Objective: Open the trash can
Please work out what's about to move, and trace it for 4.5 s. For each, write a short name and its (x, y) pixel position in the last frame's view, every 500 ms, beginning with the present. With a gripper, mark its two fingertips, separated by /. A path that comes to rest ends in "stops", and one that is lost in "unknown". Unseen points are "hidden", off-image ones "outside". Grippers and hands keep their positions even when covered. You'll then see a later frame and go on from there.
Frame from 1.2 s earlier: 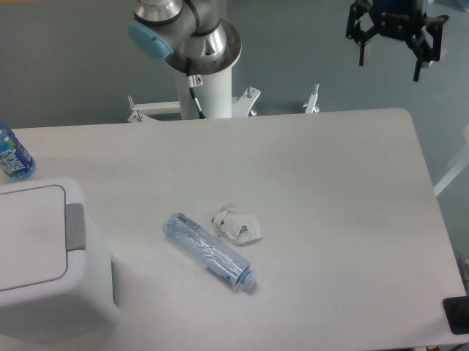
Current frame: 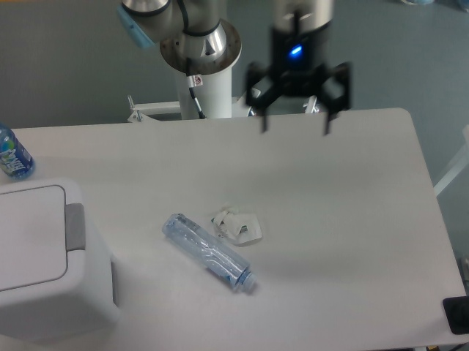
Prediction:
gripper: (336, 130)/(279, 129) (221, 198)/(161, 199) (177, 229)/(117, 228) (167, 235)/(108, 235) (152, 237)/(92, 236) (146, 243)/(86, 242) (146, 245)/(87, 244) (147, 245)/(88, 244) (153, 250)/(90, 248) (268, 221)/(208, 228)

